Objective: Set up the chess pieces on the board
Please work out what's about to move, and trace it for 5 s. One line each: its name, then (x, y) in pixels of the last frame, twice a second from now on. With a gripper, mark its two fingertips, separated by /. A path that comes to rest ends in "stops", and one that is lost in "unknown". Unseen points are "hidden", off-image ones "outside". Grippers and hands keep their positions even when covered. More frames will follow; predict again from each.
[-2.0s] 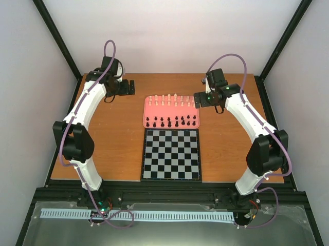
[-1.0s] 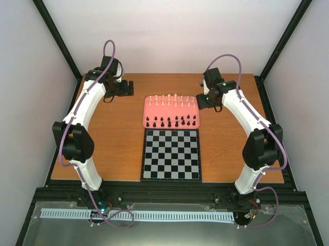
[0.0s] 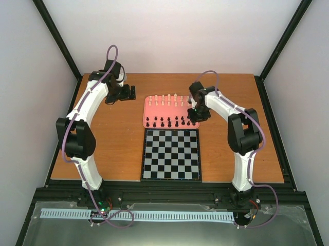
black chess piece: (194, 123) (194, 123) (194, 123) (194, 125) (194, 127) (194, 129) (194, 131) stops
robot's right gripper: (192, 123)/(197, 122) (192, 123)/(196, 122) (193, 122)/(196, 122) (193, 123)/(195, 123) (194, 120)/(195, 120) (193, 132)/(194, 132) (192, 132)/(194, 132) (192, 133)/(194, 132) (188, 128)/(198, 126) (191, 113)/(198, 112) (191, 117)/(196, 117)

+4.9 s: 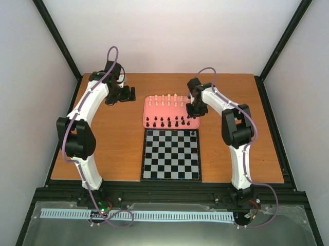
black chess pawn: (194, 117) (194, 117) (194, 117) (194, 118) (189, 125) (188, 131) (187, 133) stops
robot's right gripper: (191, 117)/(196, 116) (193, 117)/(197, 116) (193, 116)/(195, 116) (193, 116)/(194, 116) (188, 124)/(189, 124) (185, 128)/(186, 128) (186, 132)/(187, 132) (185, 132)/(188, 131) (182, 122)/(189, 120) (185, 121)/(192, 120) (186, 123)/(191, 123)

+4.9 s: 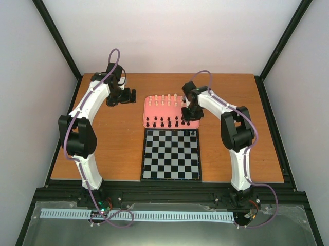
black chess piece: (188, 123) (188, 123) (189, 122) (192, 123) (194, 133) (193, 138) stops
robot's right gripper: (186, 122)/(191, 121) (186, 123)/(189, 122) (188, 122)/(189, 122) (191, 114)/(192, 114) (193, 137)/(194, 137) (192, 135)/(193, 135) (193, 137)/(194, 136) (193, 137)/(196, 137) (189, 129)/(198, 127) (188, 113)/(196, 112) (187, 114)/(193, 113)

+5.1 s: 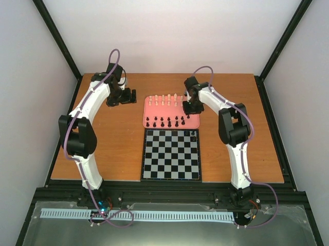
black chess pawn: (188, 117) (188, 117) (189, 114) (188, 126) (188, 136) (188, 137) stops
robot's right gripper: (186, 114)/(192, 114) (187, 115)/(189, 115) (188, 112)/(189, 112) (189, 121)/(189, 121) (186, 134)/(187, 134) (186, 135)/(187, 134) (186, 137)/(187, 137) (186, 137)/(187, 137) (185, 137)/(187, 136) (182, 132)/(188, 130) (178, 115)/(185, 113)

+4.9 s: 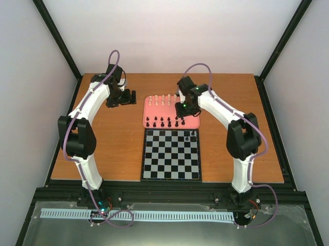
black chess pawn: (182, 118) (182, 118) (182, 118) (182, 118) (183, 117) (184, 112) (186, 125) (187, 141) (187, 144) stops
robot's right gripper: (178, 115)/(186, 114) (182, 114)/(189, 113) (180, 118)/(187, 117) (180, 117)/(185, 116) (181, 116)/(182, 115) (183, 111)/(184, 111) (189, 121)/(190, 120) (186, 141)/(187, 140) stops

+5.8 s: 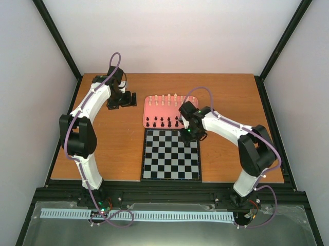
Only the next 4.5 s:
robot's right gripper: (183, 141)/(190, 139) (178, 119)/(185, 116) (181, 115)/(187, 114) (181, 120)/(186, 118) (181, 122)/(186, 121) (182, 122)/(184, 121) (184, 118)/(186, 118) (196, 135)/(197, 134) (194, 141)/(196, 141) (193, 141)/(194, 141)

